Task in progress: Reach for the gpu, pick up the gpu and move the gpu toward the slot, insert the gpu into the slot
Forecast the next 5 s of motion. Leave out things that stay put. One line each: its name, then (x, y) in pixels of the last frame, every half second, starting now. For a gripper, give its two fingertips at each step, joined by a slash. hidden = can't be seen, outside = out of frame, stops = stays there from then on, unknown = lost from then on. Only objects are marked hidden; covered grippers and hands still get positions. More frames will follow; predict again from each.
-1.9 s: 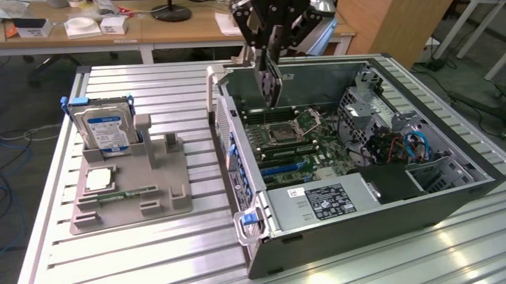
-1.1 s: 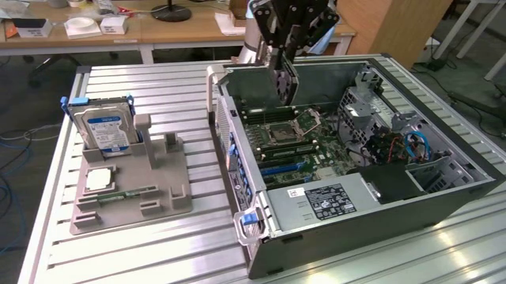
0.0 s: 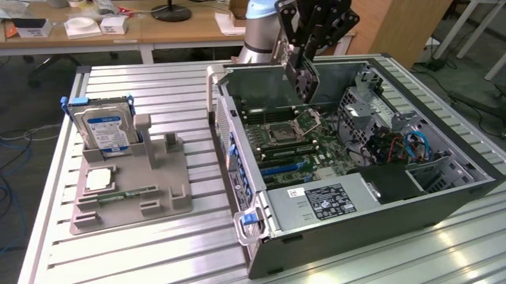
graphics card: (298, 71) (304, 71) (309, 70) stops
gripper: (302, 67)/(293, 66) (306, 66)/(298, 66) (314, 66)/(306, 66) (319, 66)/(310, 67) stops

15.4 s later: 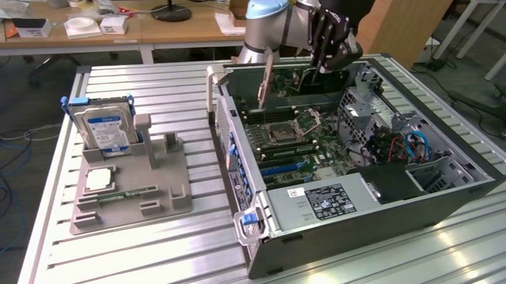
graphics card: (303, 82) (302, 85) (301, 88) (300, 92) (298, 95) (297, 99) (297, 107) (298, 116) (298, 124) (298, 129) (296, 134)
gripper: (313, 76)/(317, 82) (312, 77)/(316, 83) (310, 81)/(314, 87) (309, 85)/(312, 91) (307, 89)/(311, 95) (306, 93)/(310, 99) (306, 98)/(309, 104) (307, 109)/(311, 116) (308, 115)/(311, 122) (307, 123)/(310, 129) (307, 128)/(310, 134)

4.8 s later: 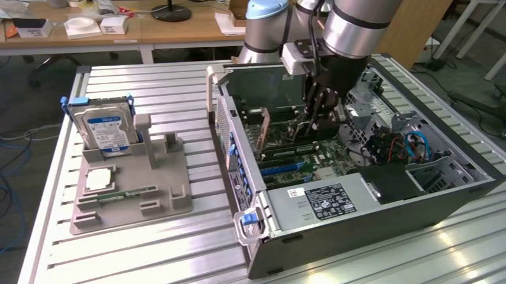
graphics card: (297, 133) (294, 137) (292, 141) (288, 144) (285, 148) (283, 151) (283, 153) (283, 153) stops
gripper: (307, 126)/(310, 132) (304, 130)/(307, 137) (300, 134)/(303, 141) (298, 139)/(301, 145) (294, 142)/(297, 149) (293, 145)/(296, 152) (291, 148)/(294, 155) (291, 149)/(294, 156) stops

